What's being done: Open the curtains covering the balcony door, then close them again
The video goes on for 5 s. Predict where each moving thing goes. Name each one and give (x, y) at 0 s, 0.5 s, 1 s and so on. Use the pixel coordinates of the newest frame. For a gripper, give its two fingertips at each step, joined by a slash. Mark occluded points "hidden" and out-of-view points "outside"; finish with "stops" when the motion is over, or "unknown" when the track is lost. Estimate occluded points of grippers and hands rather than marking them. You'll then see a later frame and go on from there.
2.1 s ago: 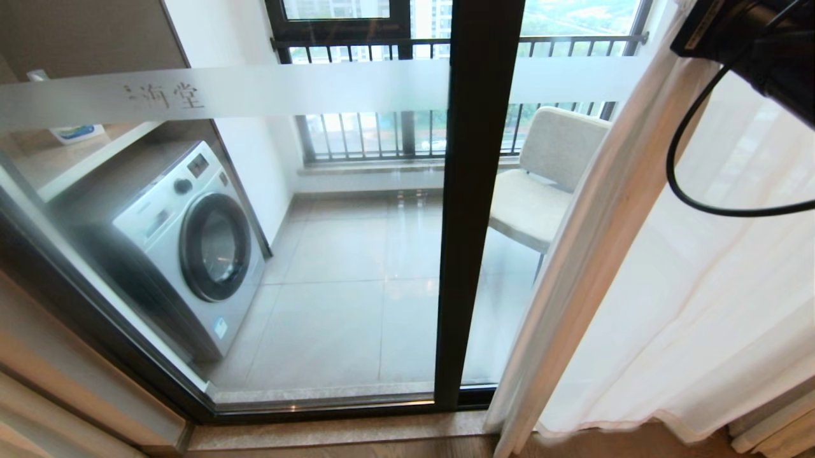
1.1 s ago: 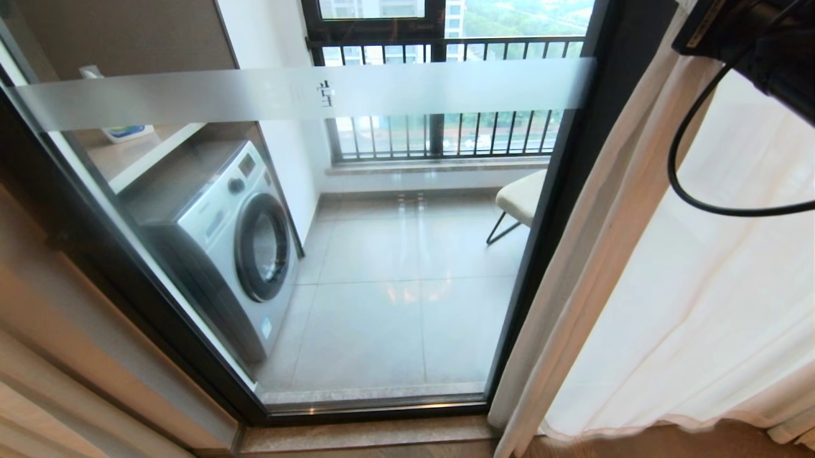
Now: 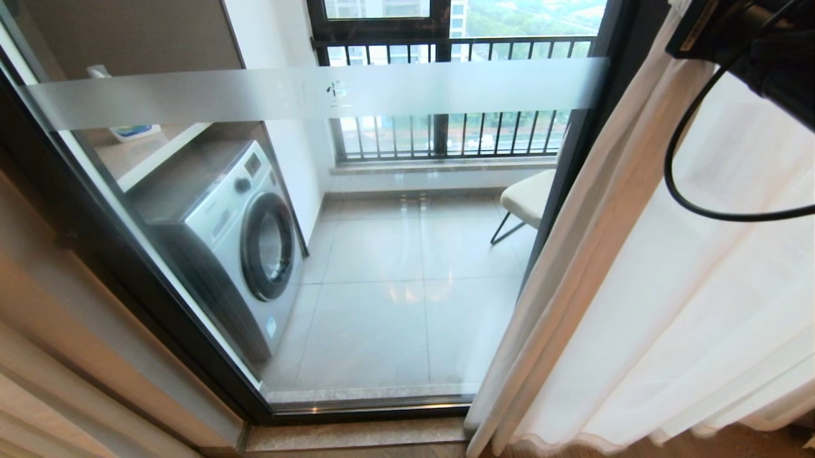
white sheer curtain: (671, 254) (663, 251) (641, 242) (620, 235) (612, 233) (611, 231) (605, 229) (610, 231) (629, 236) (648, 240) (660, 242)
right gripper: (671, 6)/(684, 3) (638, 6)/(651, 2) (567, 5)/(579, 1) (525, 7)/(538, 2) (516, 13)/(529, 8) (504, 11)/(517, 6) (474, 10)/(486, 5) (482, 9)/(495, 4) (528, 6)/(540, 2) (573, 3)/(586, 1) (593, 3)/(606, 0)

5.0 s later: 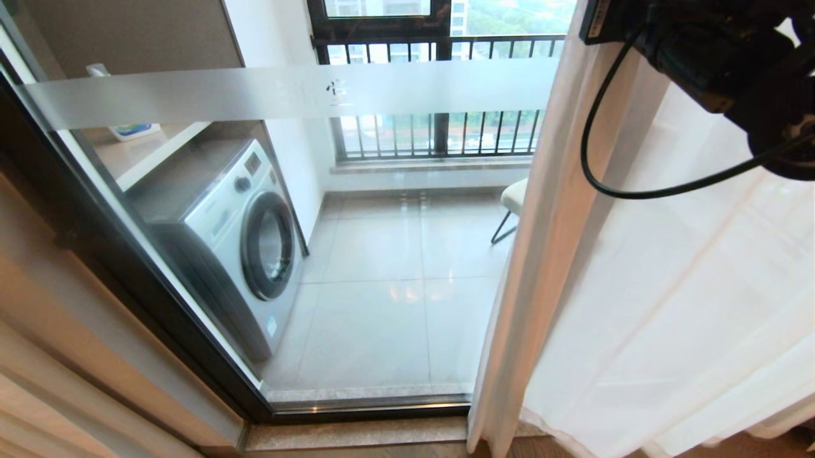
white sheer curtain: (660, 242) (671, 252) (690, 254) (698, 254) (697, 252) (692, 252) stops
right gripper: (593, 3)/(606, 0) (609, 8)/(622, 3) (688, 8)/(707, 3) (790, 43)/(810, 25) outside outside outside outside outside outside outside

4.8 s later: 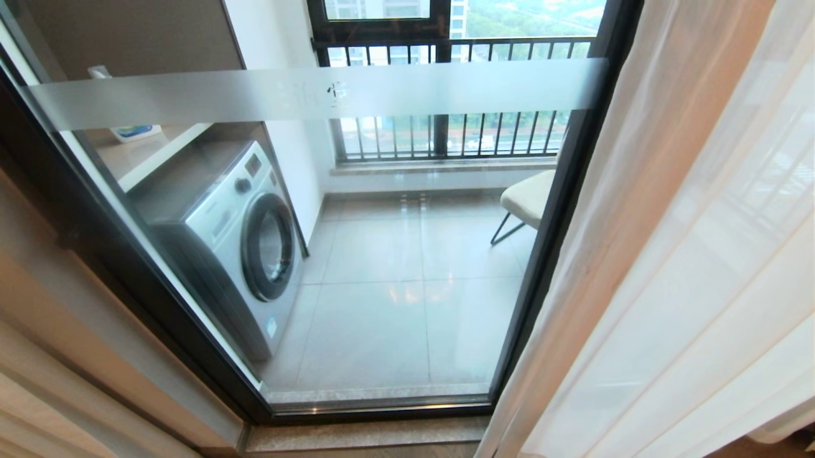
white sheer curtain: (688, 252) (689, 252) (689, 252) (687, 252) (693, 254) (713, 282) (729, 314) (736, 329) stops
white sheer curtain: (59, 407) (59, 407) (59, 407) (59, 407) (60, 405) (65, 398) (73, 389) (78, 383) stops

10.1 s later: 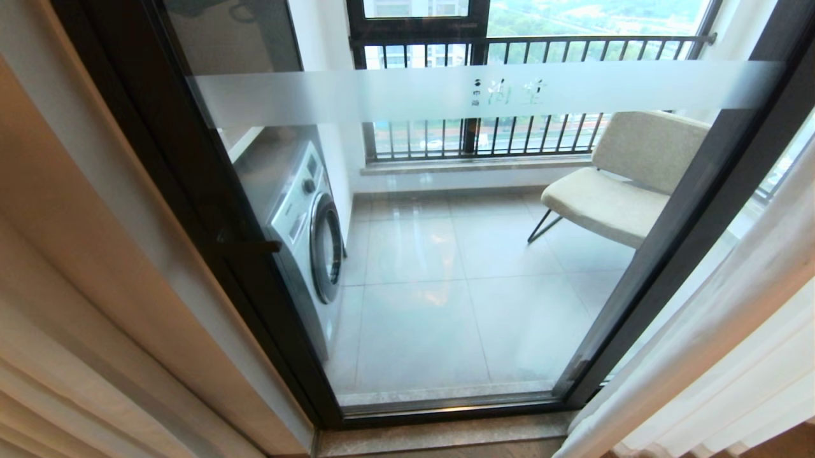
white sheer curtain: (737, 333) (737, 333) (737, 333) (737, 333) (737, 333) (737, 333) (737, 333) (737, 333) (737, 333) (731, 319) (719, 293)
white sheer curtain: (79, 382) (79, 379) (79, 370) (84, 355) (94, 324) (106, 298) (113, 284) (114, 279) (114, 274) stops

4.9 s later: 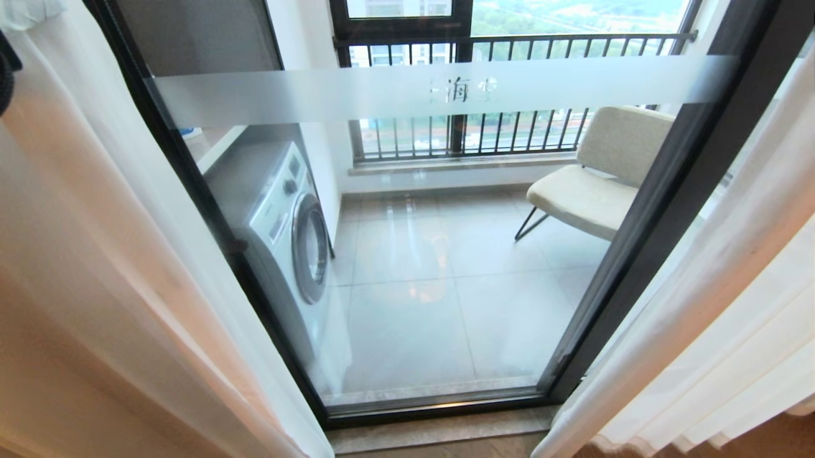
white sheer curtain: (722, 299) (702, 255) (677, 235) (650, 218) (614, 212) (573, 209) (527, 205) (491, 202) (472, 201) stops
white sheer curtain: (116, 271) (117, 267) (124, 260) (132, 253) (138, 248) (141, 248) (144, 248) (144, 252) stops
left gripper: (45, 6)/(57, 11) (43, 5)/(56, 10) (53, 3)/(66, 7) (62, 1)/(75, 5) (66, 1)/(79, 5) (66, 1)/(79, 5) (66, 1)/(78, 5) (69, 1)/(82, 5) (72, 1)/(85, 5) (71, 0)/(84, 3) outside

